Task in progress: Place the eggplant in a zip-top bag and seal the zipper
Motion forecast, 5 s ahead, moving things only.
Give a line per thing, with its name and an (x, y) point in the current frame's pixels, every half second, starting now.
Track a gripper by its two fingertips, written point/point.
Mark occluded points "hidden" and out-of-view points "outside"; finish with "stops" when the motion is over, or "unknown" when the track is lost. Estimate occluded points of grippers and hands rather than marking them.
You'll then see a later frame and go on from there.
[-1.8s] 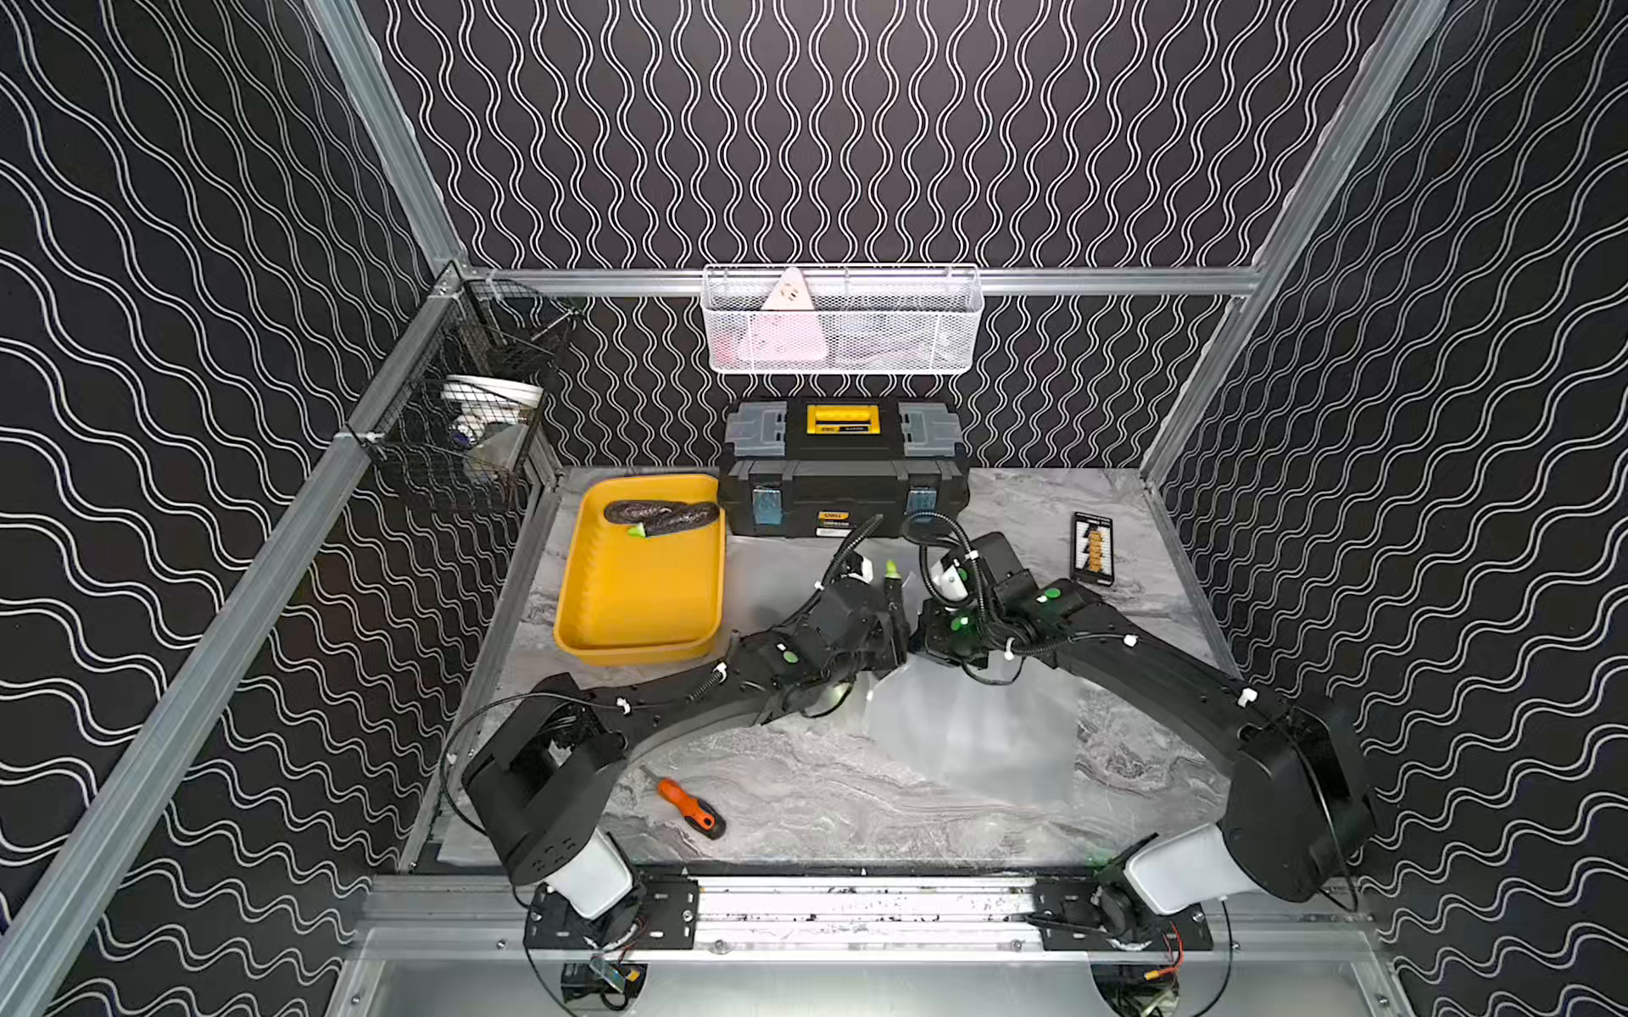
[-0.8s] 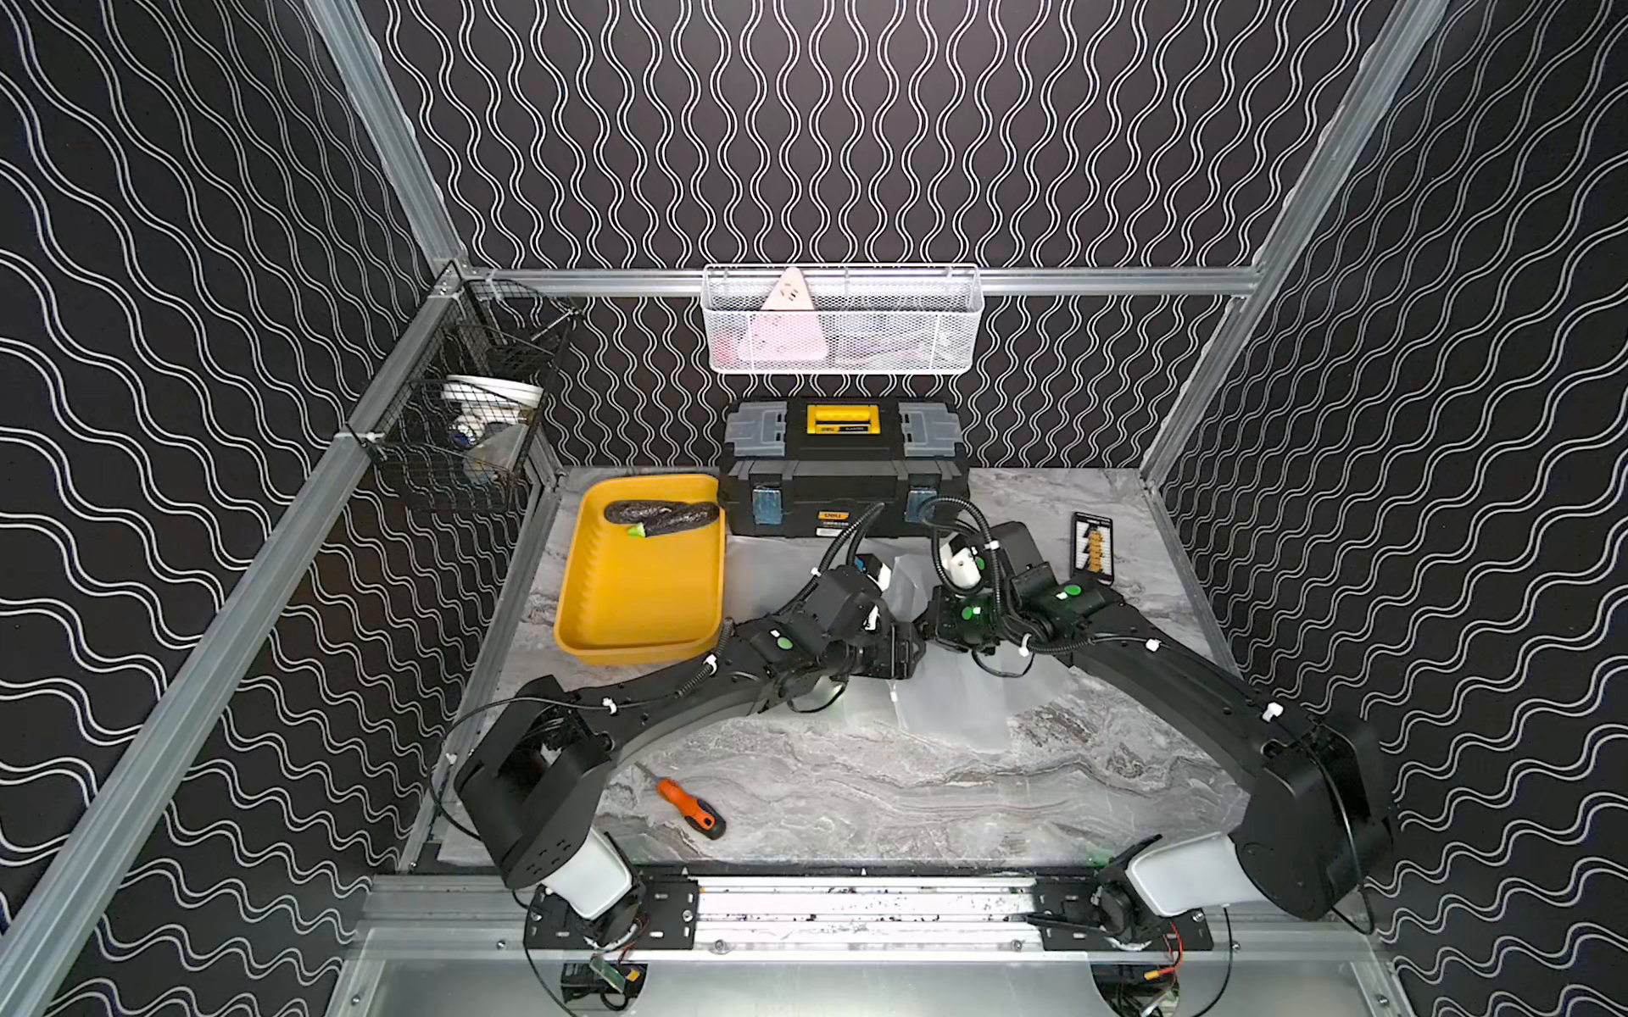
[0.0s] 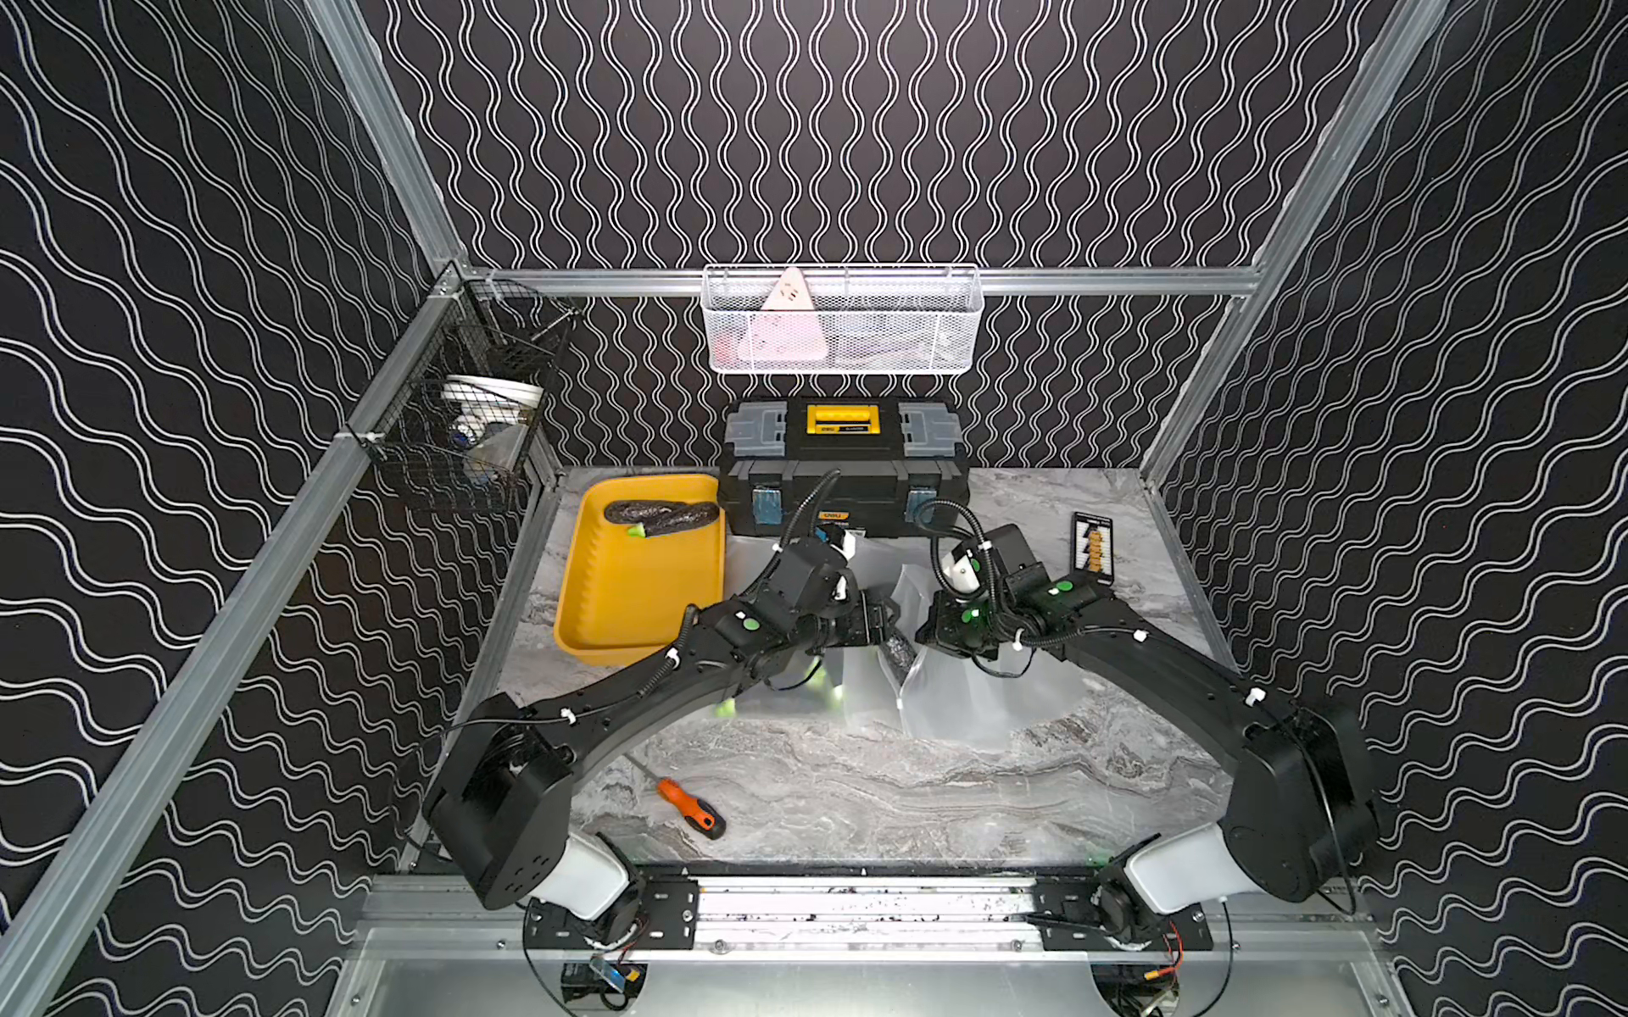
dark purple eggplant: (885, 636) (883, 633) (892, 631) (893, 626) (890, 625) (888, 625) (895, 635) (903, 636) stops
robot's left gripper: (858, 614)/(900, 612) (813, 628)/(852, 619) (848, 623)/(883, 616) (840, 624)/(878, 617) (843, 609)/(874, 598) (866, 589)/(890, 579) (893, 596)/(905, 593) (897, 603)/(919, 600) (867, 577)/(906, 568) (695, 520)/(740, 505) (639, 511)/(682, 497)

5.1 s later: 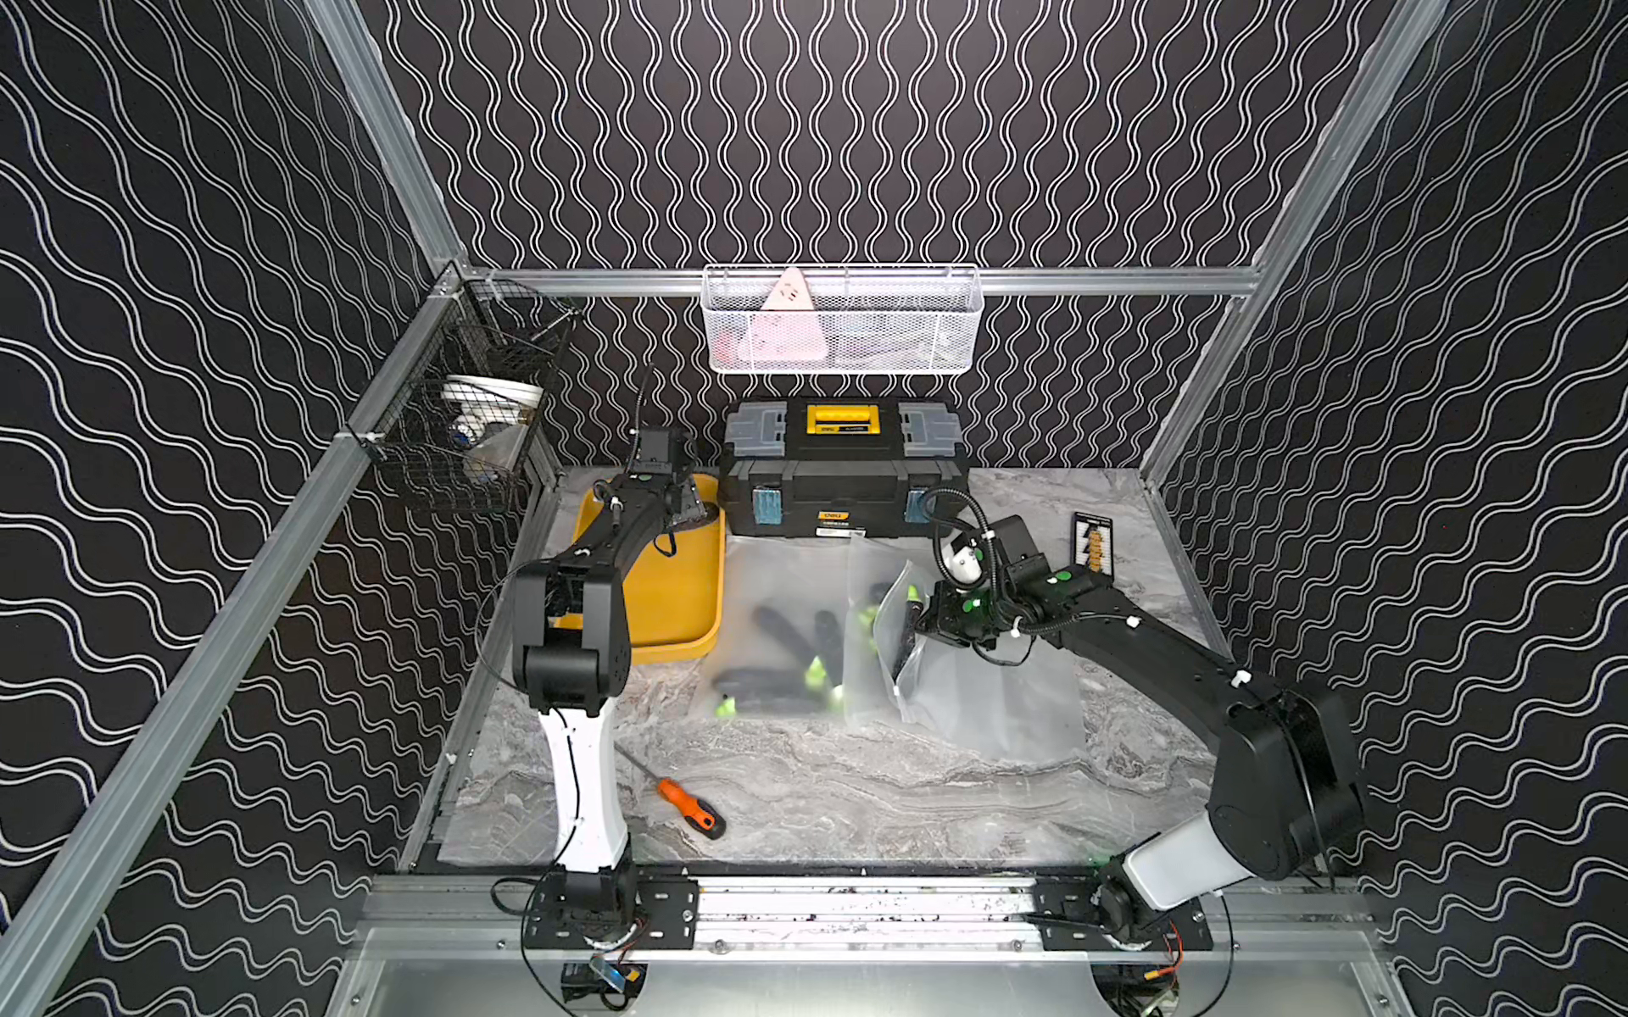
dark purple eggplant: (674, 521) (674, 521) (670, 559) (671, 564) (672, 560) (671, 560) (670, 561) (691, 564) (747, 568) (803, 572) (837, 575)
robot's left gripper: (640, 513)/(683, 500) (649, 510)/(689, 499) (649, 540)/(685, 531) (636, 558)/(678, 542) (647, 577)/(684, 550) (657, 575)/(691, 544) (668, 569)/(695, 541) (667, 551)/(684, 534) (734, 537)/(758, 524) (837, 590)/(865, 583) (842, 602)/(874, 599)
robot's right gripper: (915, 628)/(916, 628) (907, 632)/(907, 632) (905, 632)/(905, 632) (909, 630)/(910, 630) (912, 640)/(913, 641) (912, 643)/(912, 643) (911, 645)/(912, 645) (912, 643)/(913, 643) (909, 632)/(910, 632) (890, 631)/(890, 632) (877, 615)/(877, 615)

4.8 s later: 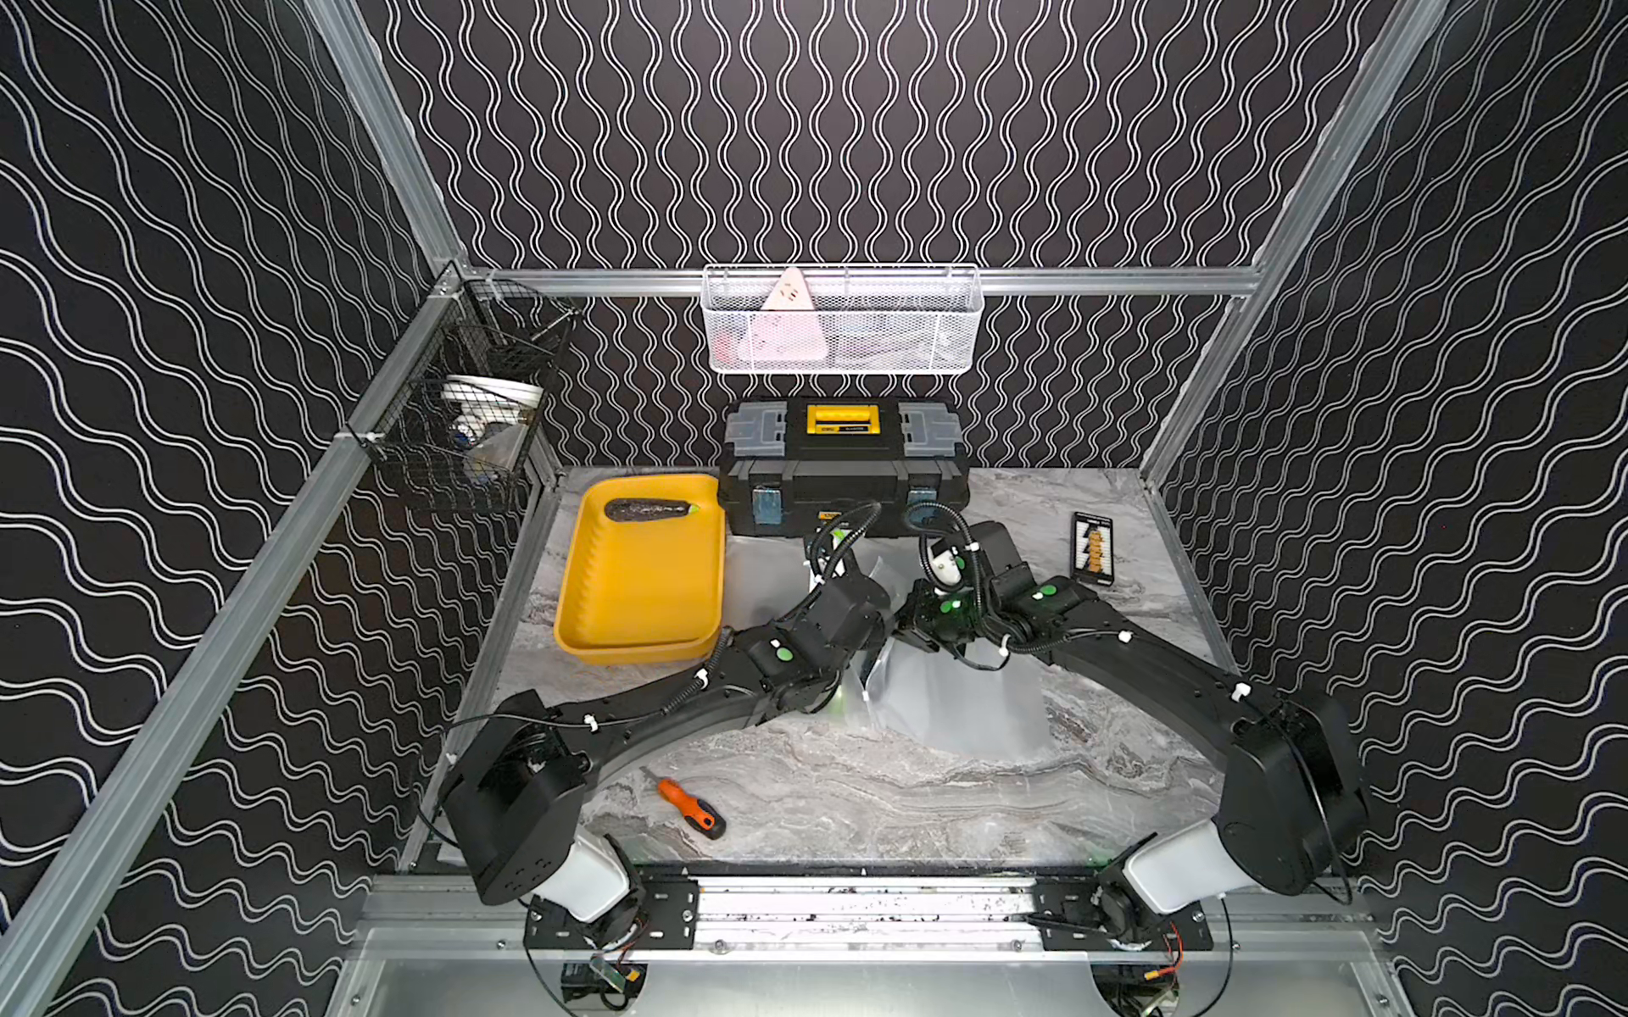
dark purple eggplant: (837, 575) hidden (878, 572) (878, 581) (879, 591) (880, 600) (918, 638) (935, 653) (936, 653) hidden hidden
robot's left gripper: (843, 600)/(872, 595) (847, 603)/(888, 602) (851, 589)/(902, 587) (847, 585)/(881, 581) (864, 602)/(886, 600) (876, 606)/(909, 609) (835, 569)/(878, 565) (760, 553)/(807, 542) (658, 549)/(697, 522) (653, 531)/(688, 504) (640, 527)/(672, 498)
robot's right gripper: (882, 628)/(882, 629) (884, 617)/(885, 617) (897, 607)/(897, 607) (895, 606)/(896, 606) (892, 598)/(893, 599) (901, 594)/(901, 594) (907, 602)/(907, 603) stops

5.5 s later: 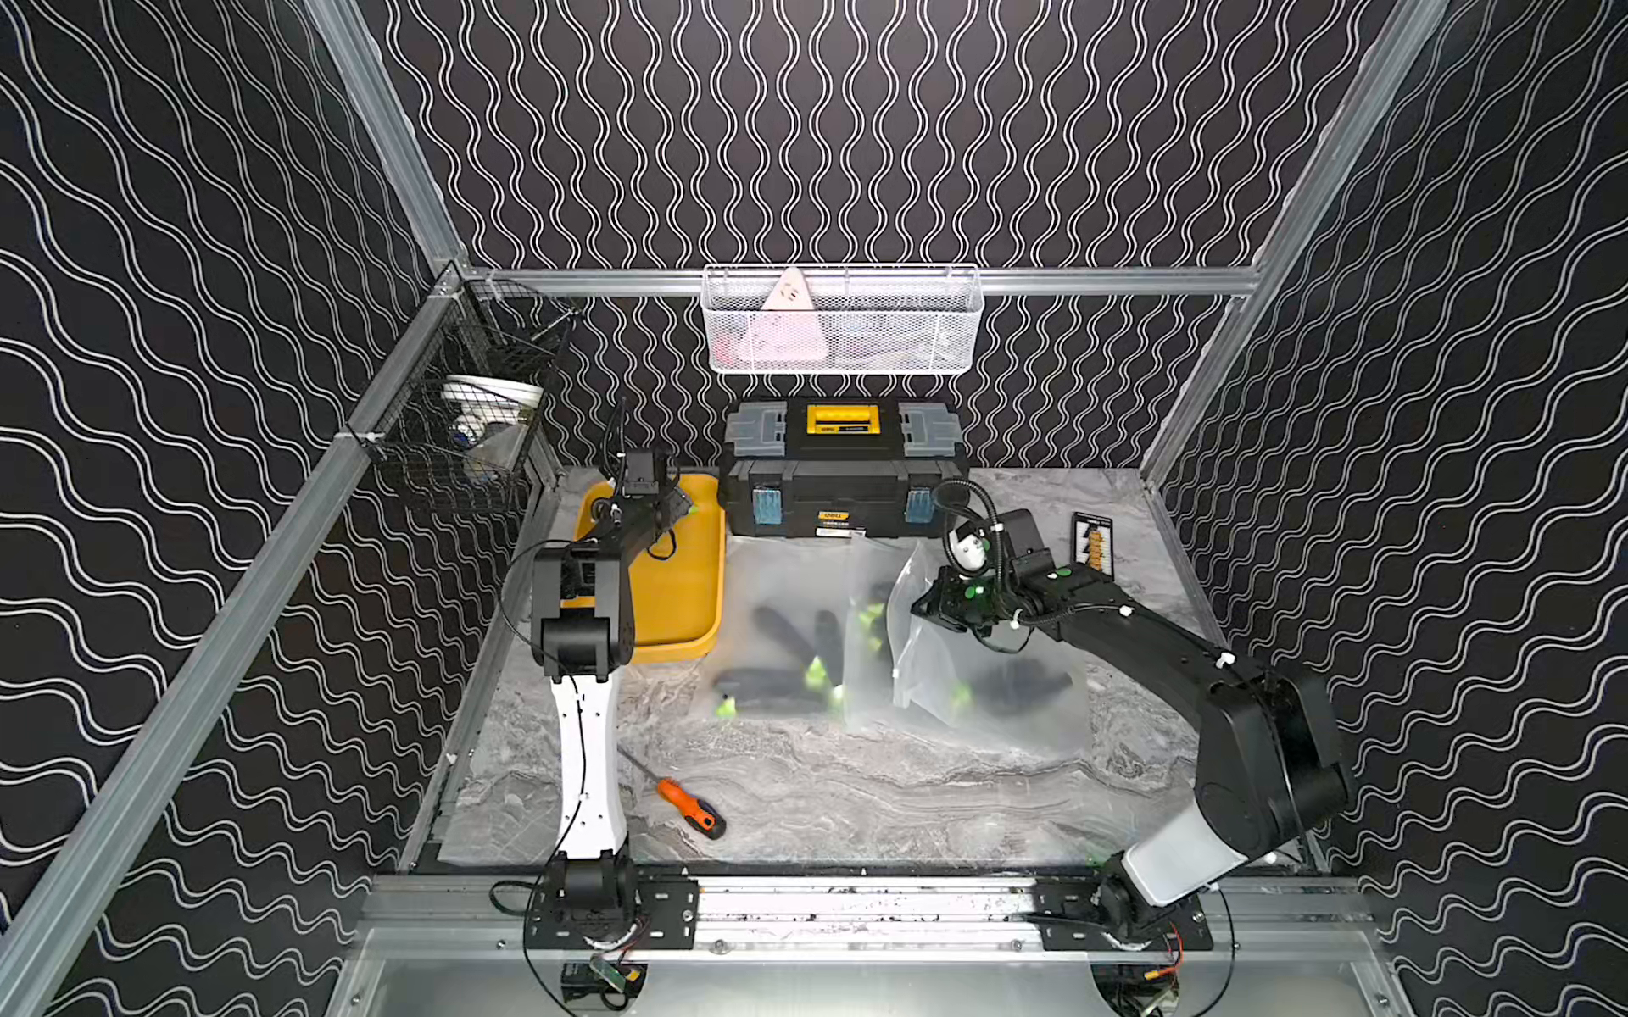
dark purple eggplant: hidden hidden hidden hidden hidden hidden (694, 531) (788, 588) (810, 615) (832, 642) (845, 659)
robot's left gripper: (647, 523)/(673, 498) (656, 517)/(672, 499) (645, 539)/(661, 520) (643, 527)/(667, 500) (641, 531)/(661, 512) (641, 526)/(657, 513) (683, 520)/(703, 507) (814, 601)/(836, 598) (867, 679)/(888, 685) (866, 669)/(887, 676) (874, 659)/(898, 665)
robot's right gripper: (913, 609)/(914, 610) (914, 619)/(915, 620) (912, 620)/(913, 621) (910, 621)/(912, 622) (911, 621)/(912, 622) (914, 618)/(915, 619) (919, 615)/(921, 616) (920, 614)/(921, 615) (918, 614)/(919, 614) (913, 630)/(914, 630) (896, 650)/(897, 650)

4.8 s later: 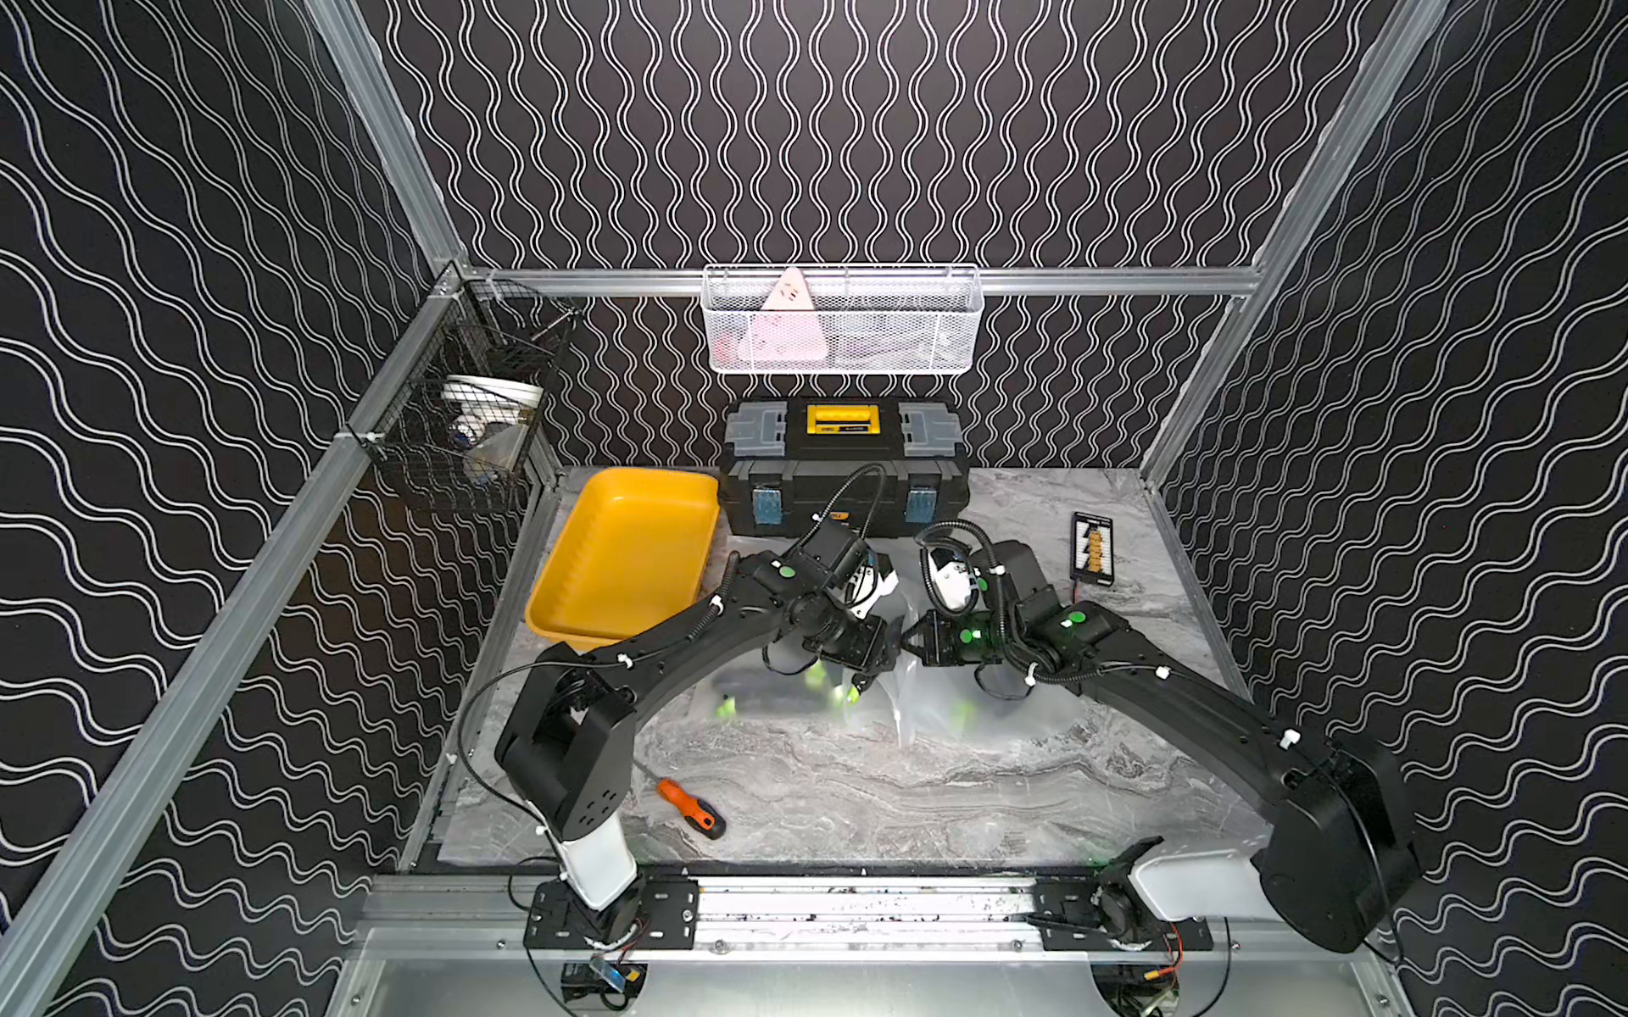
translucent zip-top bag: (984, 669) (986, 653) (987, 638) (990, 625) (994, 622) (998, 608) (986, 609) (975, 619) stops
robot's left gripper: (873, 660)/(894, 666) (859, 632)/(899, 640) (859, 636)/(898, 647) (902, 656)/(920, 663) (920, 647)/(921, 647) (937, 600)/(939, 601) (925, 600)/(927, 601) (921, 607)/(922, 608) (928, 617)/(930, 619) (932, 623)/(934, 625) (935, 631)/(936, 632)
robot's right gripper: (899, 642)/(901, 642) (899, 641)/(900, 641) (944, 591)/(944, 591) (962, 566)/(962, 567) (963, 572)/(964, 573) (997, 526)/(1012, 536) (979, 545)/(989, 548) (932, 593)/(942, 604) (936, 594)/(945, 607) (932, 587)/(945, 600) (950, 582)/(950, 583)

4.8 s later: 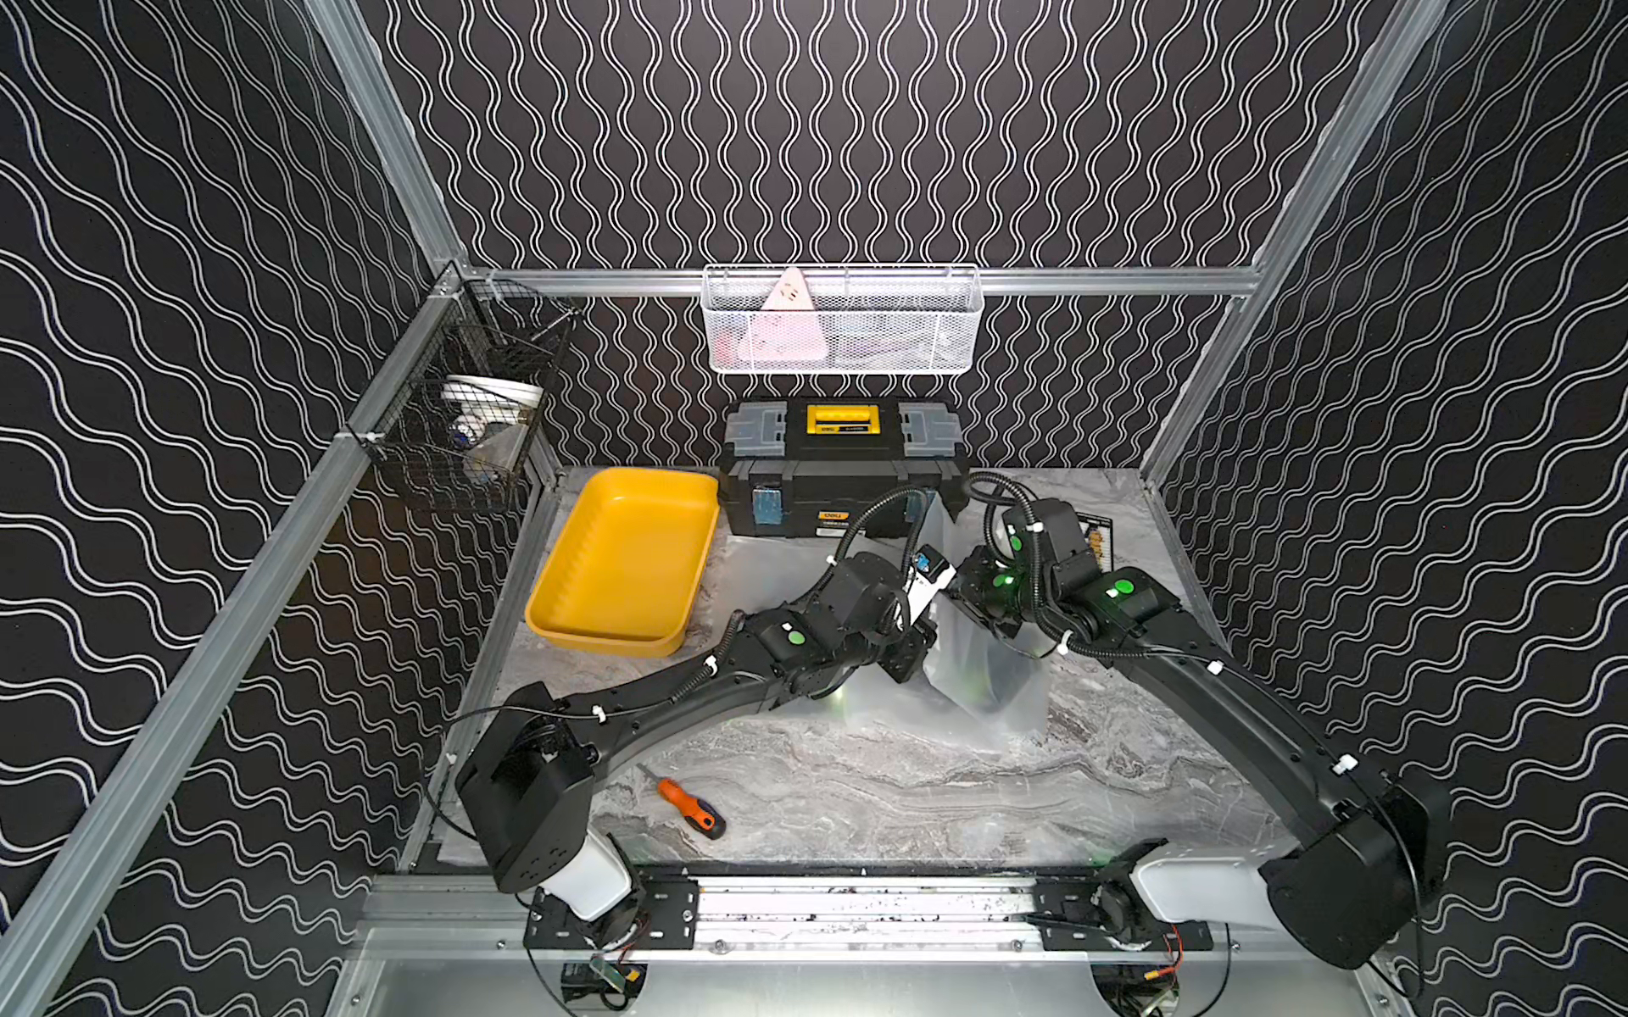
dark purple eggplant: (1005, 669) (1011, 674) (1015, 676) (1015, 676) (1019, 676) (1022, 676) (1024, 677) (1026, 680) (1030, 686) stops
translucent zip-top bag: (982, 625) (987, 627) (989, 628) (992, 628) (996, 630) (997, 632) (998, 635) (1002, 640) (1006, 650) (1003, 664) (1004, 666)
robot's right gripper: (938, 582)/(949, 592) (963, 584)/(963, 584) (961, 580)/(961, 581) (958, 577)/(959, 578) (956, 564)/(966, 576) (942, 578)/(951, 589) (942, 589)/(949, 595) (950, 594)/(954, 598) (958, 582)/(962, 586) (980, 566)/(983, 570) (1023, 545)/(1026, 548)

